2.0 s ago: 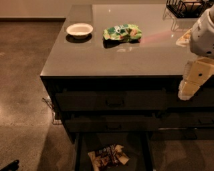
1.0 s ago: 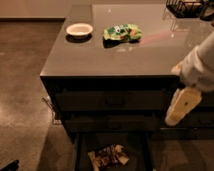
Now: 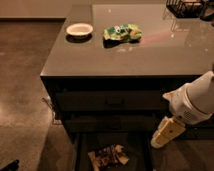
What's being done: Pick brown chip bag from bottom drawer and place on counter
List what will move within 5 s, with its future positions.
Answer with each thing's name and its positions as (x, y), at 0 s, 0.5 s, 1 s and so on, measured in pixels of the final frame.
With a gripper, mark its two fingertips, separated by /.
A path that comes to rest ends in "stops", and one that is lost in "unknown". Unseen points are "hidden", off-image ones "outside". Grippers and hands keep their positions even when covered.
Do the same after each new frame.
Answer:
robot gripper: (164, 96)/(154, 145) (150, 106)/(142, 153) (131, 122)/(127, 164) (130, 123)/(127, 166) (126, 131)/(124, 169) (121, 138)/(120, 170) (118, 143)/(117, 170) (116, 142)/(116, 170) (112, 143)/(112, 170) (108, 144)/(109, 170) (105, 144)/(108, 170)

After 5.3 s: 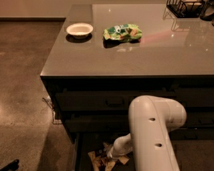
brown chip bag: (108, 157) (108, 157) (107, 156) (107, 154) (105, 150) (109, 148) (111, 146) (118, 137) (124, 127) (126, 121) (130, 109)
robot gripper: (104, 143)/(107, 170) (103, 147)/(106, 167) (103, 150)/(106, 164) (102, 152)/(104, 158) (101, 148)/(102, 151) (106, 146)/(107, 149) (109, 144)/(109, 147) (116, 135)/(117, 139) (123, 125)/(124, 129) (125, 118)/(126, 123) (129, 107)/(130, 112)

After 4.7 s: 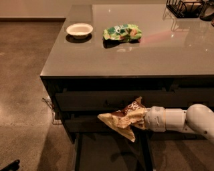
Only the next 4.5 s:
brown chip bag: (126, 120) (133, 104) (139, 88) (141, 72) (137, 58) (132, 44) (126, 36) (122, 35) (122, 40) (122, 43)
robot gripper: (126, 116)/(127, 121) (130, 102)/(132, 107) (135, 87)/(137, 93) (137, 72)/(139, 78) (133, 57)/(136, 63) (130, 42)/(132, 48) (123, 33)/(125, 39) (119, 32)/(121, 38) (115, 29)/(122, 45) (115, 14)/(125, 49)

